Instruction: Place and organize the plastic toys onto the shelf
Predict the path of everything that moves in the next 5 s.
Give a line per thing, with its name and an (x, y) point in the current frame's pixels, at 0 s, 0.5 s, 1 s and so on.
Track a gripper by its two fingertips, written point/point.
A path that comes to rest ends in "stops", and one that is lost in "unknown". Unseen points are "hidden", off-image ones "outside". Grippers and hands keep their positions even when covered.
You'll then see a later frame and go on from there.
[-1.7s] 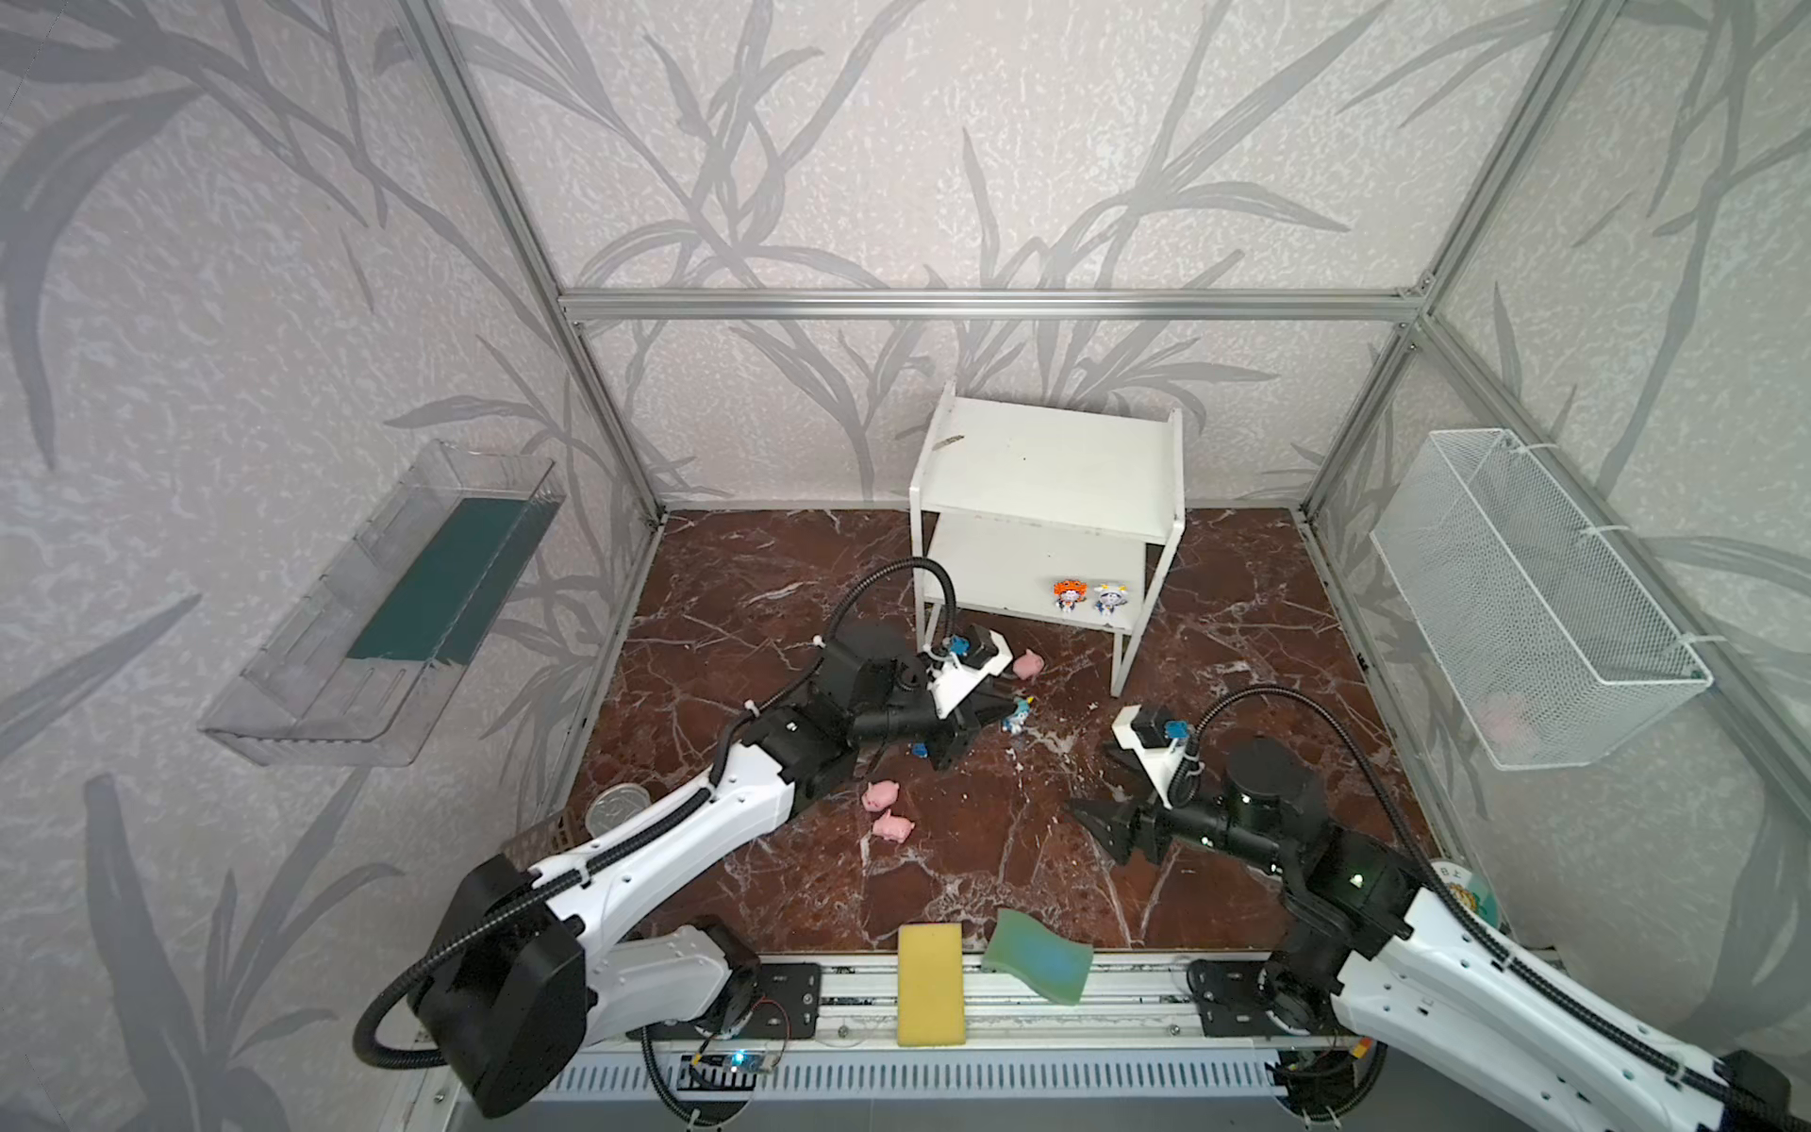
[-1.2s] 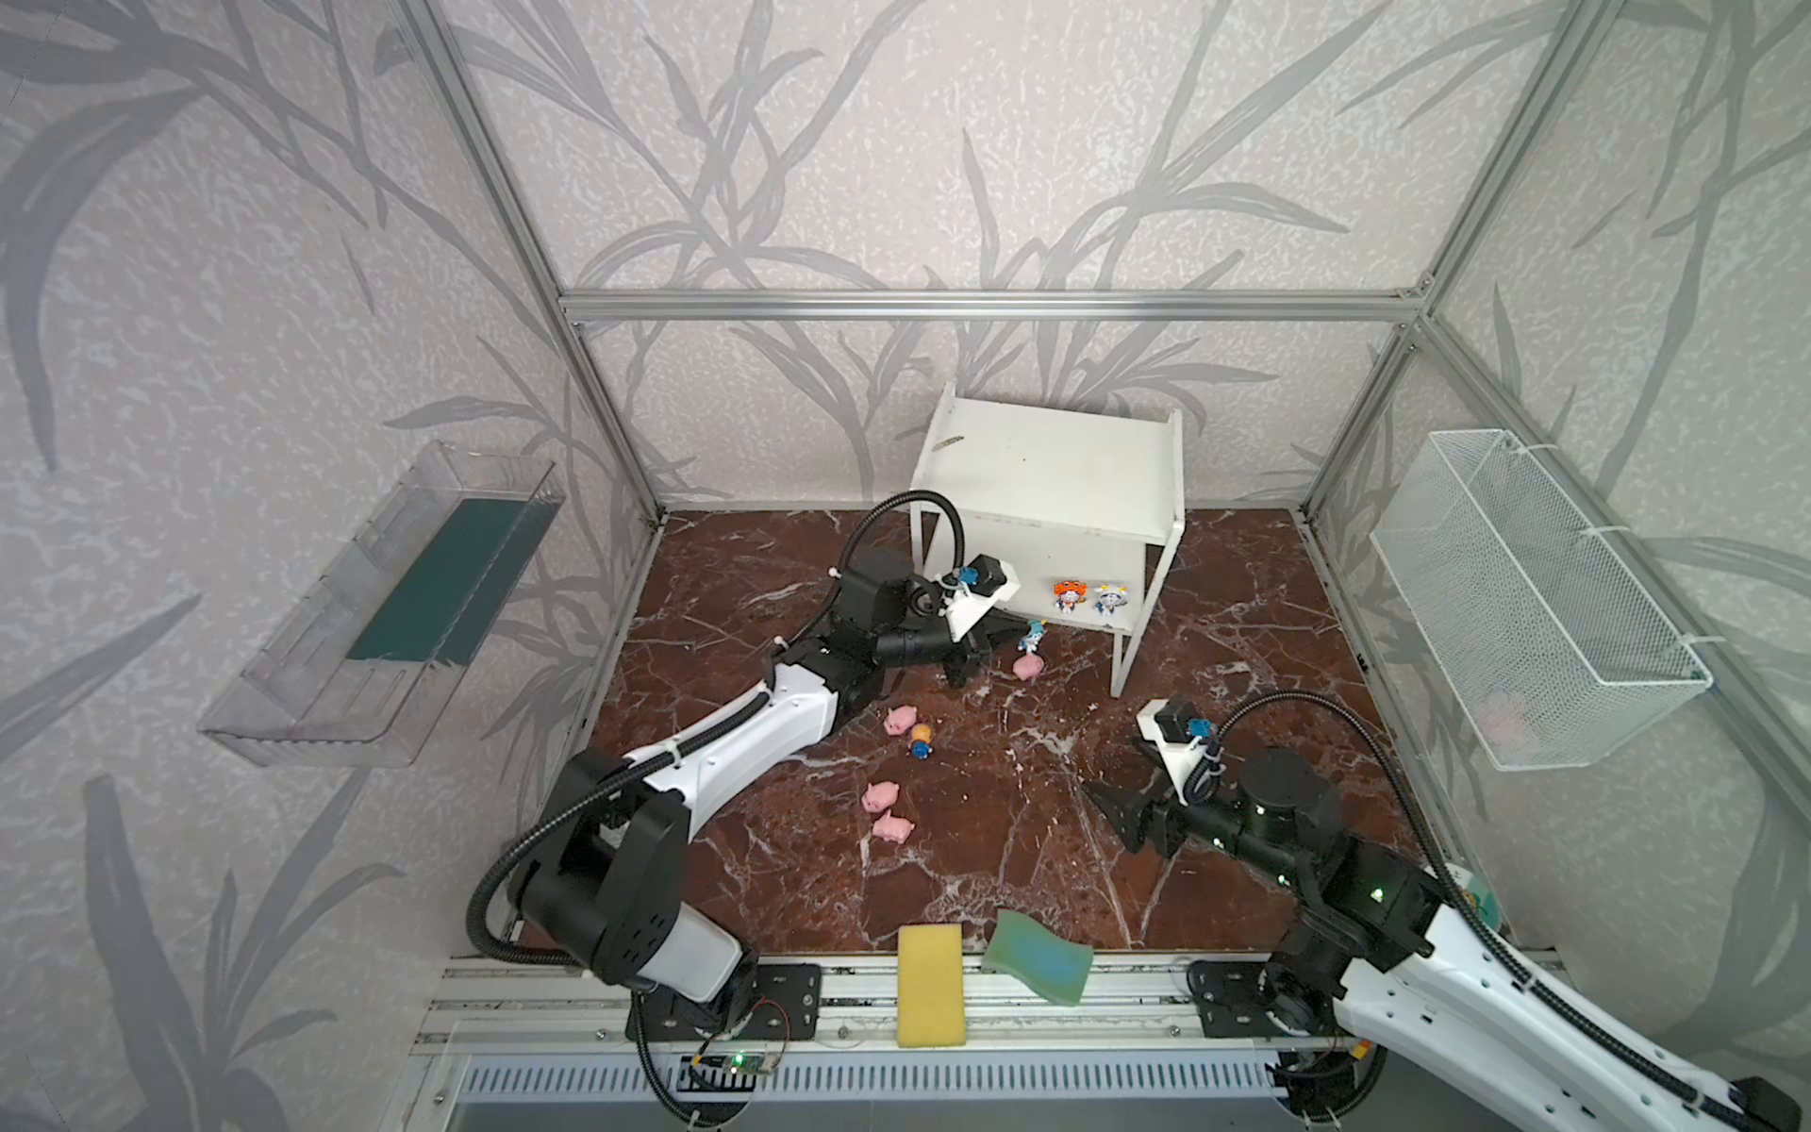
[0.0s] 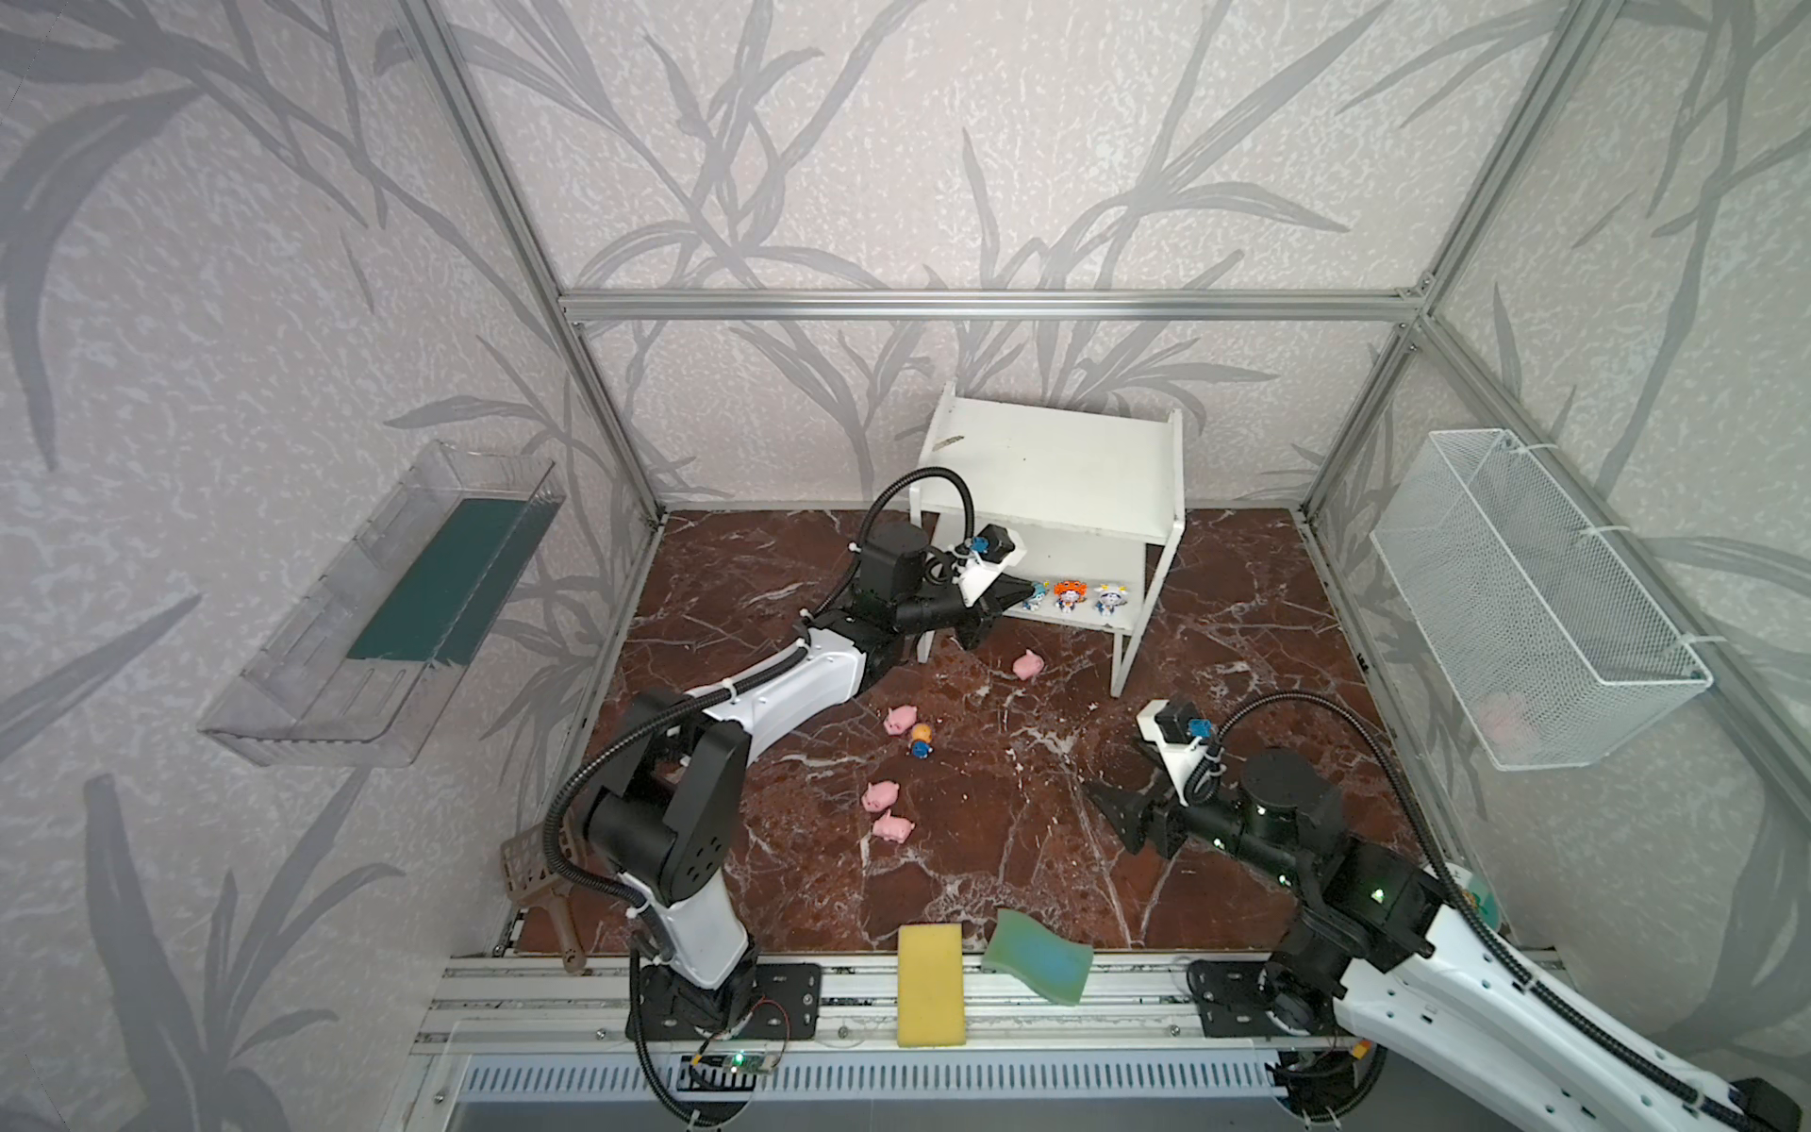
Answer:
left gripper: (1038, 591)/(1030, 580) (1036, 587)/(1028, 578) (1033, 583)/(1025, 575) (1036, 584)/(1019, 571) (1036, 587)/(1012, 570) (1029, 591)/(1007, 571) (1026, 589)/(1005, 569) (1024, 587)/(1003, 567) (1021, 586)/(1001, 566) (1020, 588)/(1000, 568) (1014, 604)/(992, 583)

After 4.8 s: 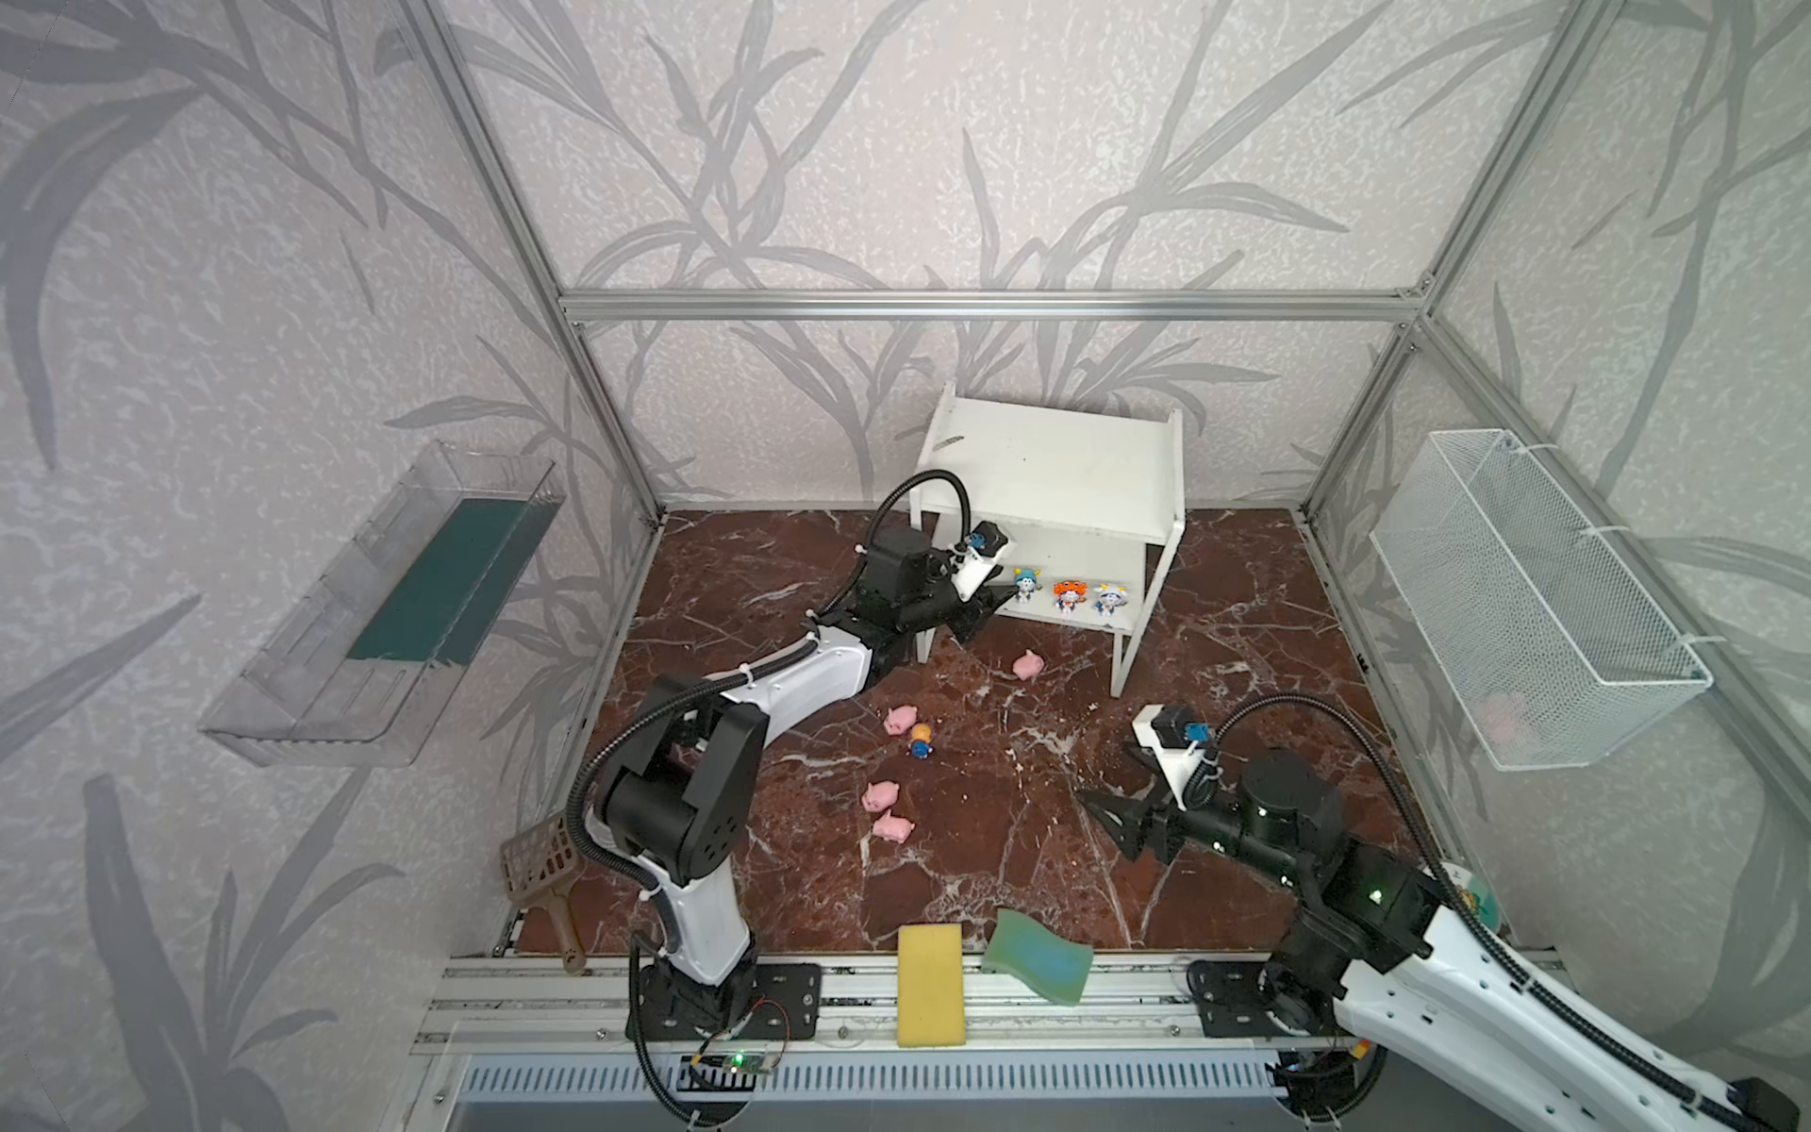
brown-hooded blue figurine: (920, 741) (920, 741) (920, 741) (920, 741) (920, 741) hidden hidden hidden hidden (1013, 808) (1012, 809)
left gripper: (1019, 589)/(999, 569) (1008, 621)/(983, 600) (998, 653)/(968, 631) (905, 705)/(865, 697) (843, 731)/(799, 731) (834, 738)/(788, 738) (851, 732)/(805, 732) (870, 722)/(827, 720) (880, 716)/(838, 712) (893, 720)/(850, 713) (898, 724)/(856, 716)
right gripper: (1078, 790)/(1112, 770) (1060, 795)/(1094, 775) (1042, 800)/(1076, 780) (973, 798)/(999, 772) (923, 769)/(942, 745) (914, 749)/(927, 733) (995, 787)/(1008, 775) (989, 815)/(1001, 802) (996, 819)/(1005, 805) (1017, 820)/(1025, 805) (1011, 825)/(1022, 809)

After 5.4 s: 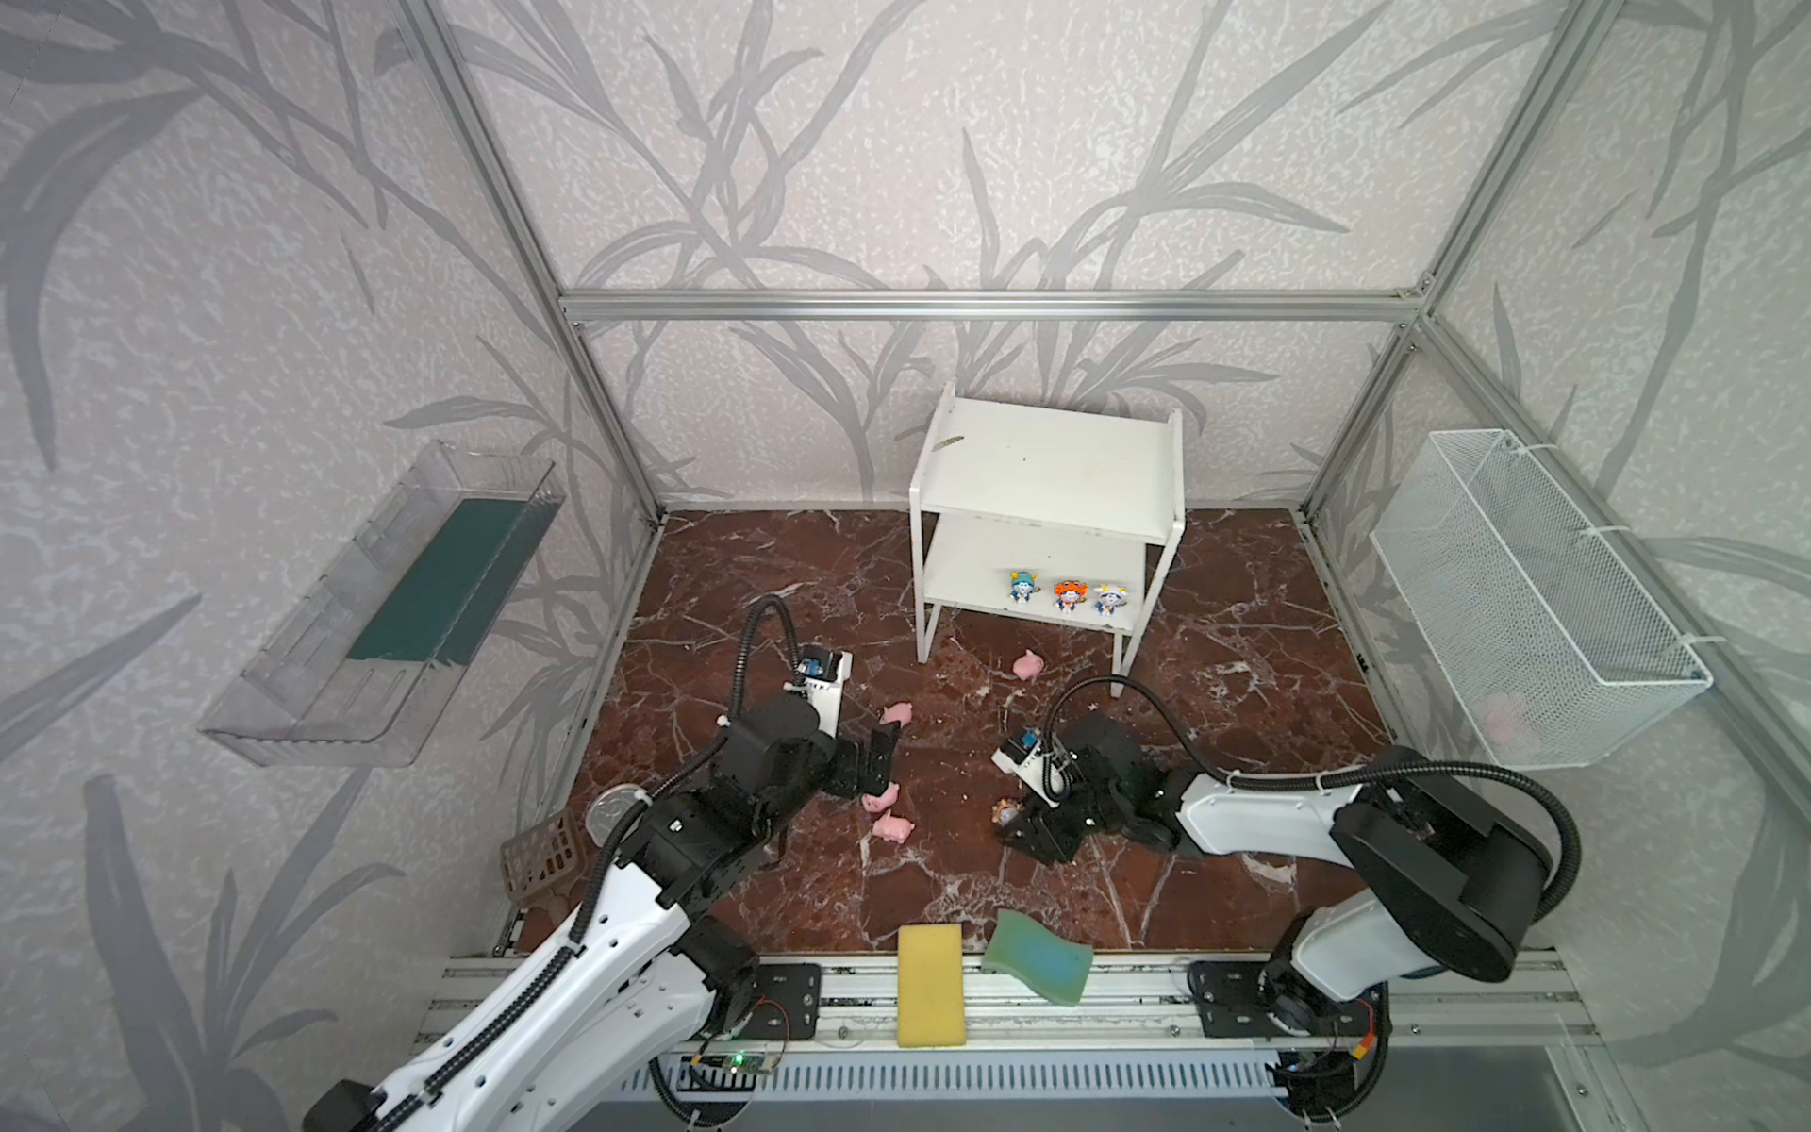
brown-hooded blue figurine: (1010, 812) (1010, 815) (1005, 810) (1004, 795) (1007, 770) (1010, 767) (1009, 767) (1000, 729) (990, 679) hidden hidden
left gripper: (900, 724)/(857, 716) (908, 724)/(866, 716) (932, 740)/(892, 727) (967, 764)/(934, 744) (1007, 790)/(982, 761) (1016, 780)/(997, 757) (1017, 773)/(1003, 758) (1008, 733)/(994, 721) (996, 660)/(981, 649) (994, 617)/(980, 606) (996, 604)/(981, 593)
right gripper: (1002, 829)/(1016, 812) (1005, 832)/(1019, 815) (1003, 827)/(1017, 812) (1004, 814)/(1018, 799) (1010, 792)/(1022, 778) (1008, 794)/(1023, 777) (1005, 799)/(1028, 774) (1017, 810)/(1046, 780) (1042, 819)/(1074, 792) (1057, 820)/(1091, 795) (1058, 818)/(1092, 795)

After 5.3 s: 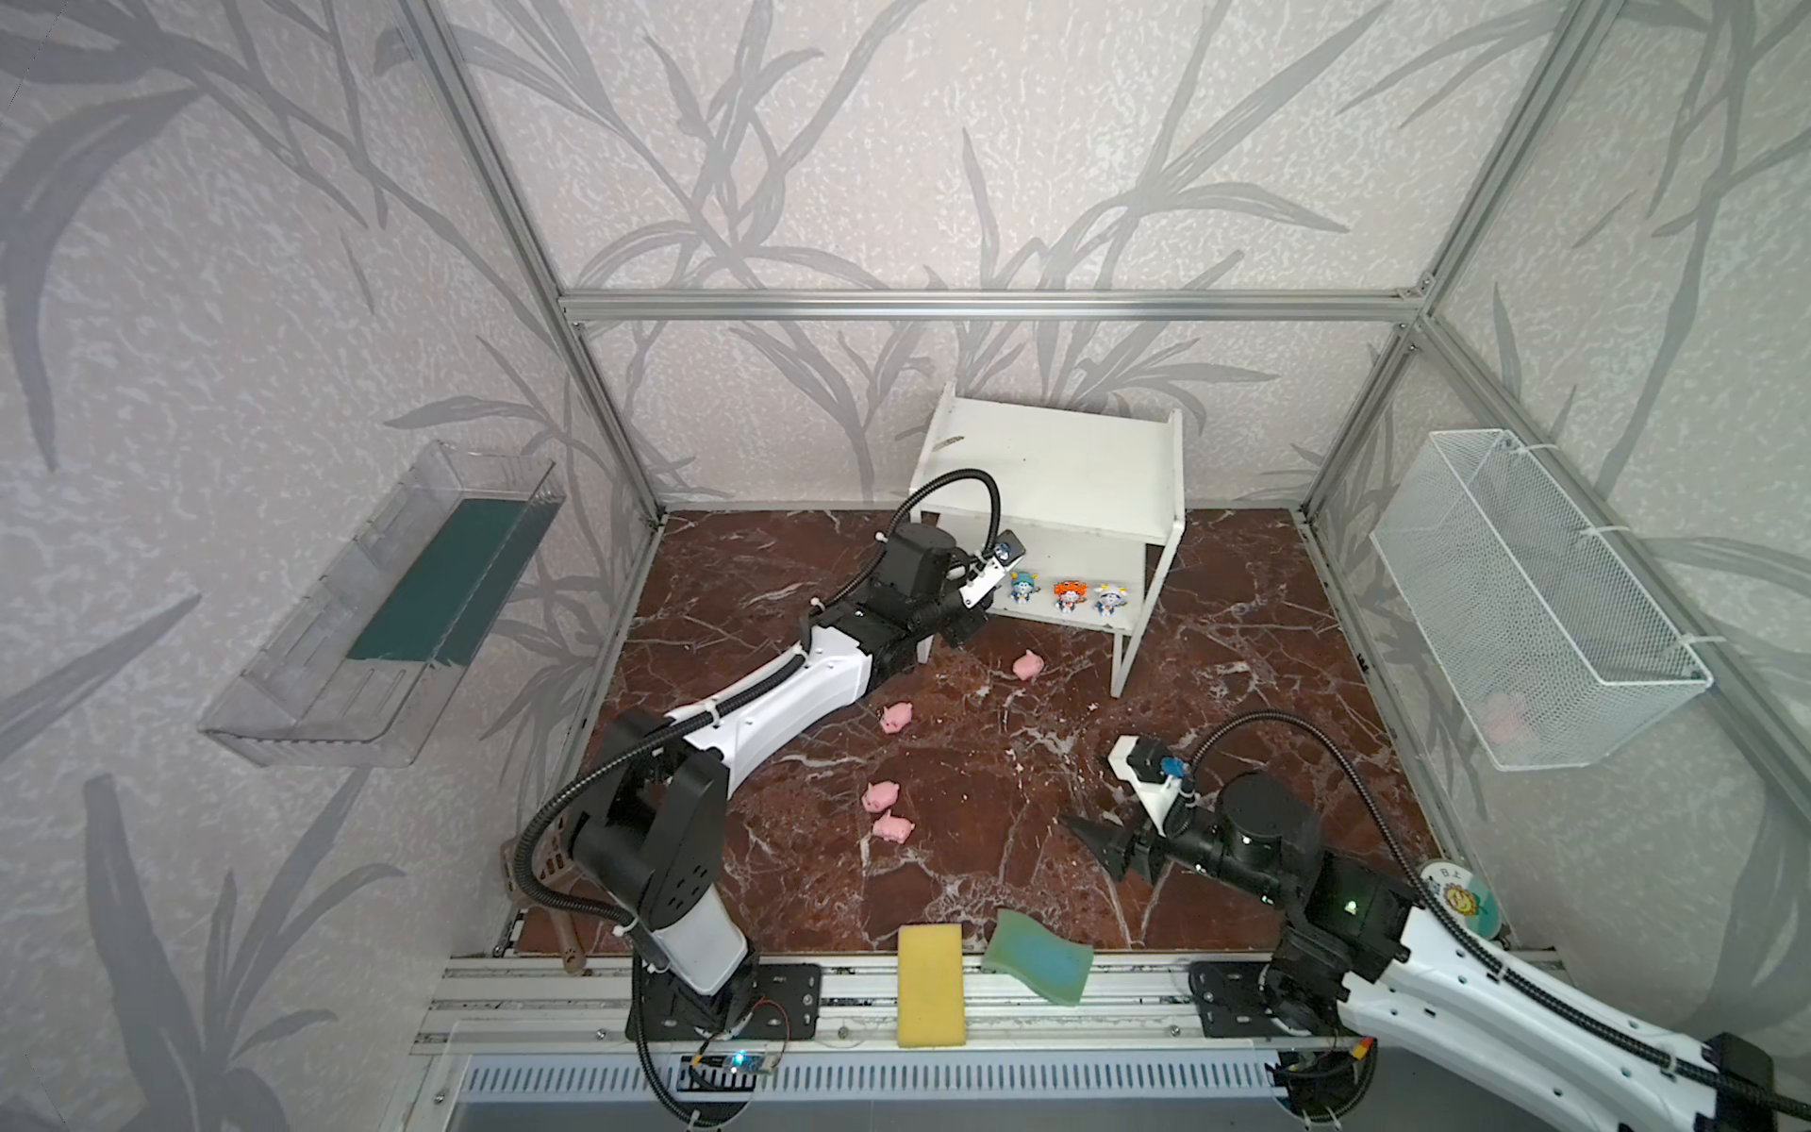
left gripper: (990, 597)/(976, 586) (985, 591)/(971, 583) (988, 592)/(967, 580) (992, 597)/(961, 580) (987, 609)/(956, 590) (979, 625)/(947, 605) (929, 696)/(892, 682) (897, 697)/(854, 688) stops
right gripper: (1058, 818)/(1092, 795) (1058, 818)/(1092, 795) (1061, 818)/(1095, 795) (1063, 818)/(1096, 795) (1059, 816)/(1091, 794) (1053, 812)/(1085, 790) (1020, 774)/(1054, 757) (990, 748)/(1029, 734) (982, 713)/(1022, 705) stops

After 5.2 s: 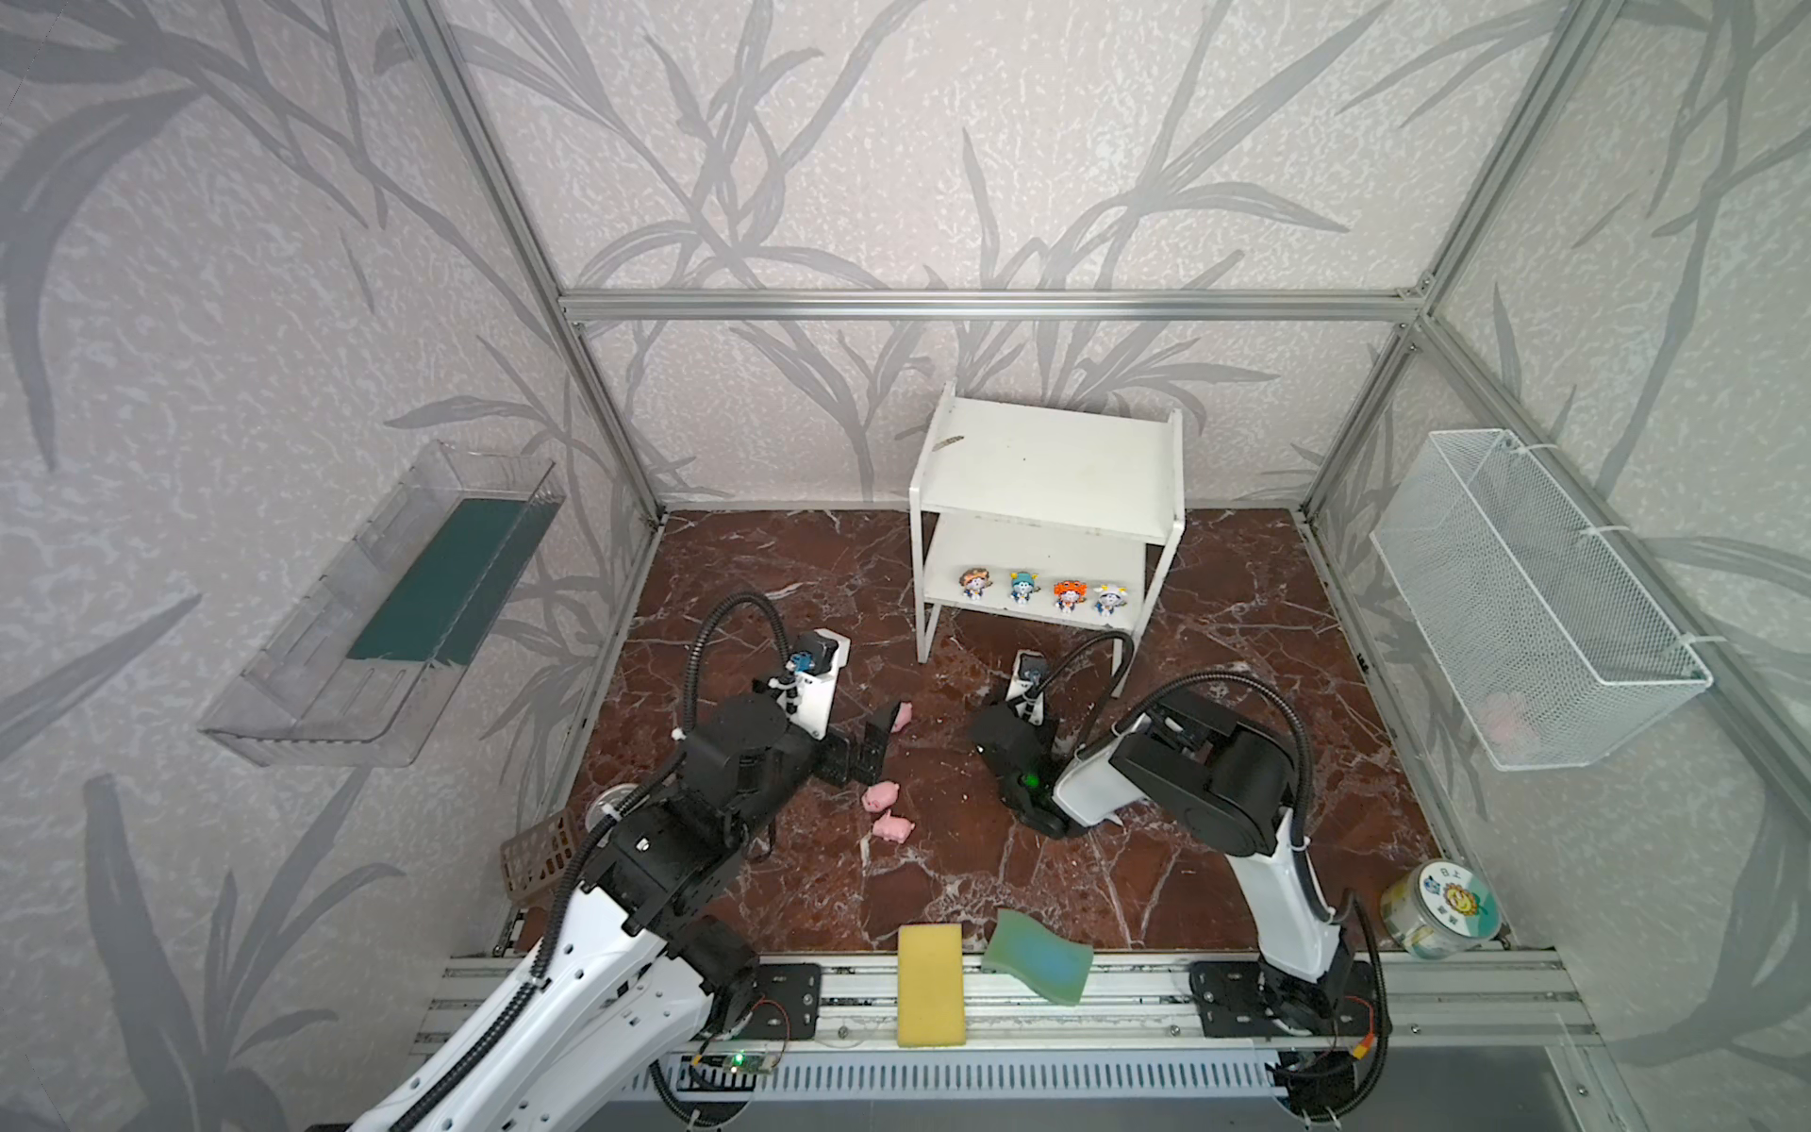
left gripper: (897, 705)/(855, 696) (901, 707)/(859, 698) (932, 721)/(894, 708) (990, 745)/(954, 730) (1044, 753)/(1009, 737) (1056, 721)/(1019, 708) (1058, 697)/(1018, 686) (1068, 679)/(1023, 667) (1063, 676)/(1020, 665) (1053, 675)/(1019, 663) (1043, 672)/(1019, 662)
right gripper: (971, 705)/(1010, 696) (982, 746)/(1022, 735) (1023, 799)/(1061, 783) (1052, 803)/(1090, 789) (1081, 802)/(1120, 789) (1104, 807)/(1140, 790) stops

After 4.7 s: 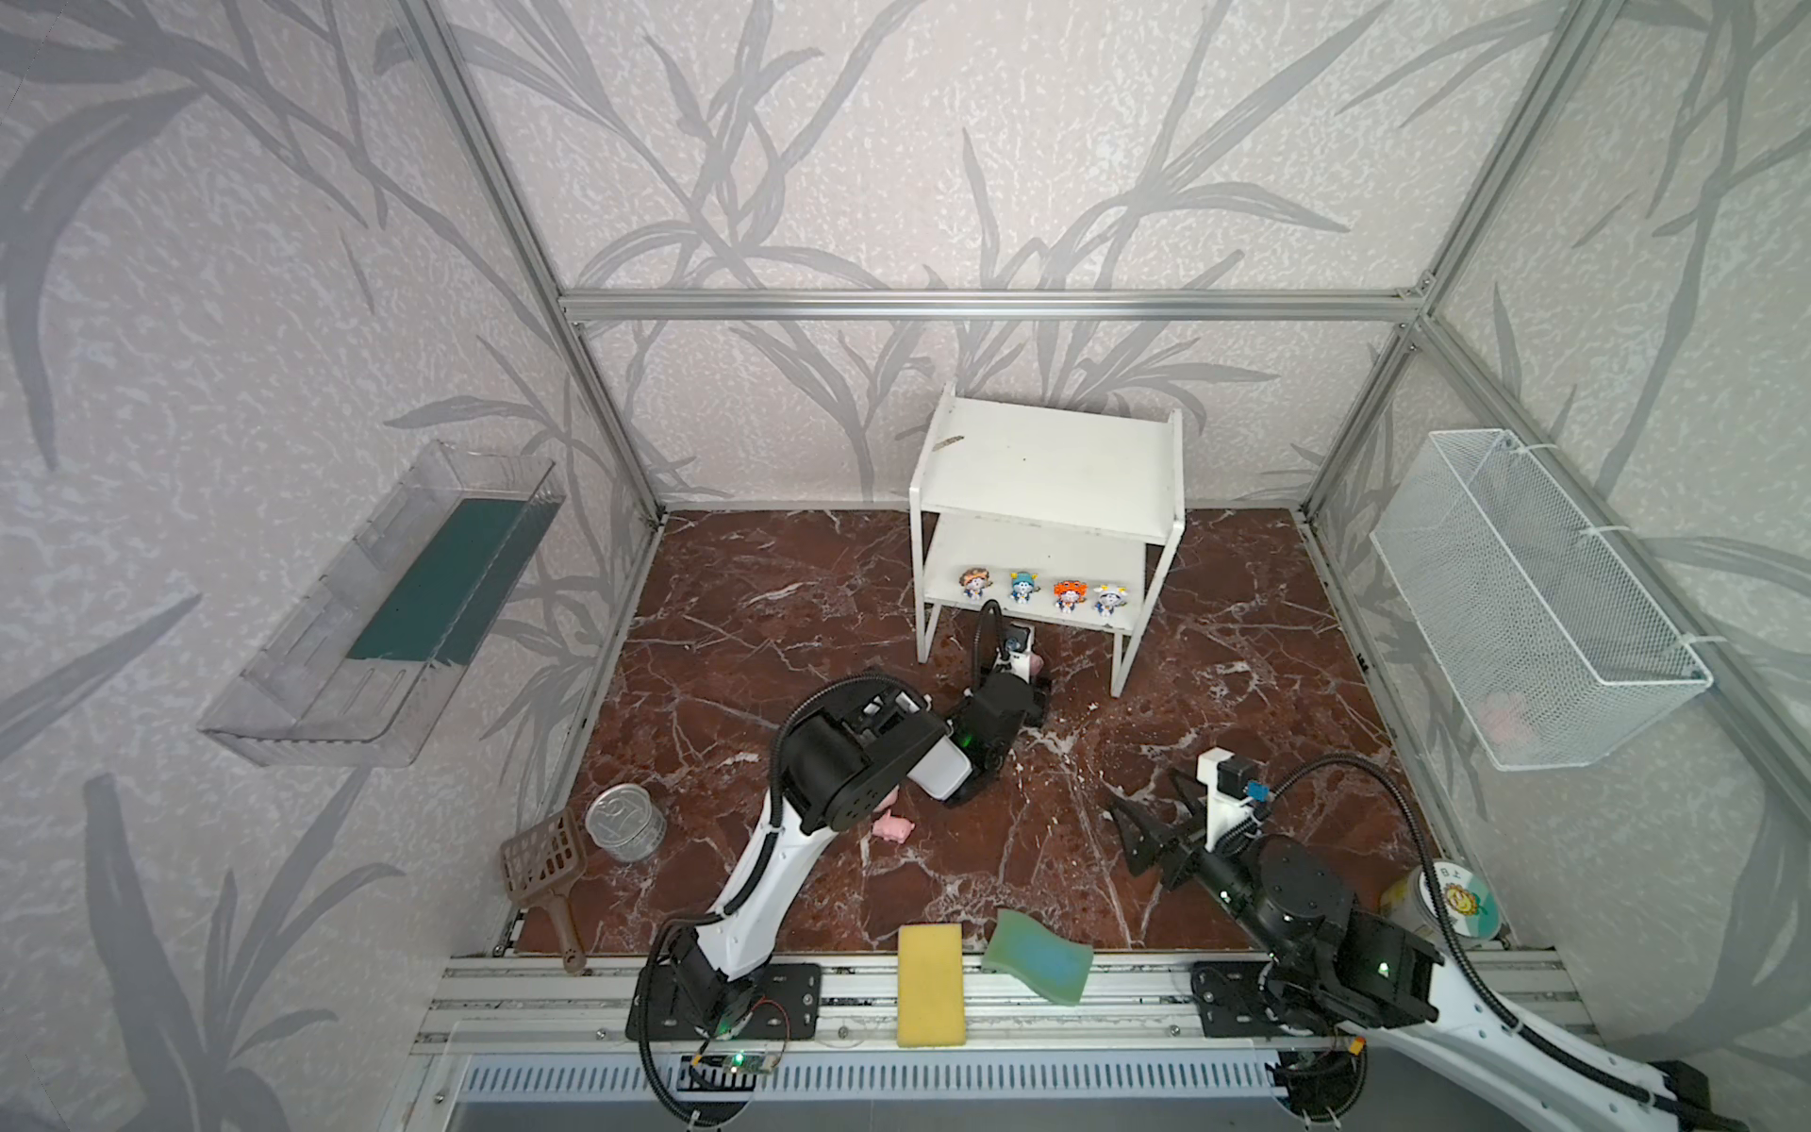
pink toy pig: (1027, 665) (1027, 665) (1020, 673) (1010, 720) (1010, 769) (1013, 817) (1013, 826) (986, 822) (975, 823) stops
left gripper: (1050, 674)/(1019, 662) (1038, 671)/(1019, 662) (1033, 681)/(1011, 672) (1021, 726)/(1001, 717) (1020, 778)/(1002, 762) (1021, 830)/(1007, 806) (999, 797)/(969, 774) (957, 778)/(919, 766) (948, 794)/(911, 783) (965, 807)/(929, 794) (979, 829)/(945, 809)
right gripper: (1109, 798)/(1146, 781) (1109, 798)/(1146, 781) (1109, 798)/(1146, 781) (1098, 814)/(1135, 797) (1088, 826)/(1124, 809) (1080, 836)/(1114, 819) (1062, 844)/(1092, 825) (1002, 842)/(1028, 820) (992, 845)/(1018, 820) stops

